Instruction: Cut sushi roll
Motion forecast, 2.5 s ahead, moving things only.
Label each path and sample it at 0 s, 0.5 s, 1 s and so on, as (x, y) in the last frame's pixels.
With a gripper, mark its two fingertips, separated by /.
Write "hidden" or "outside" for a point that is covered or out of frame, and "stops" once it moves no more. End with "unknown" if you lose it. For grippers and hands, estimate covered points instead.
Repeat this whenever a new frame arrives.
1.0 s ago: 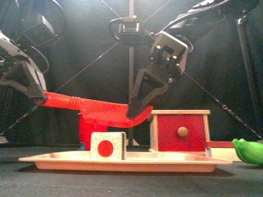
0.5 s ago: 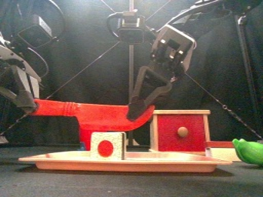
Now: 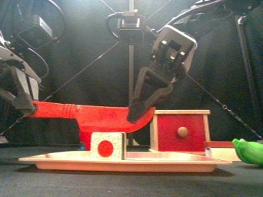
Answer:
red plastic knife: (93, 117) (93, 117) (92, 126) (91, 136) (89, 146) (90, 146)
left gripper: (31, 115)/(35, 110) (30, 115)/(34, 110) (28, 124)/(32, 119) (25, 134)/(29, 130) (21, 147)/(26, 142) (21, 147)/(25, 142)
right gripper: (131, 123)/(133, 118) (131, 123)/(133, 118) (130, 132)/(132, 128) (129, 142)/(131, 138) (129, 150)/(131, 146) (130, 151)/(132, 146)

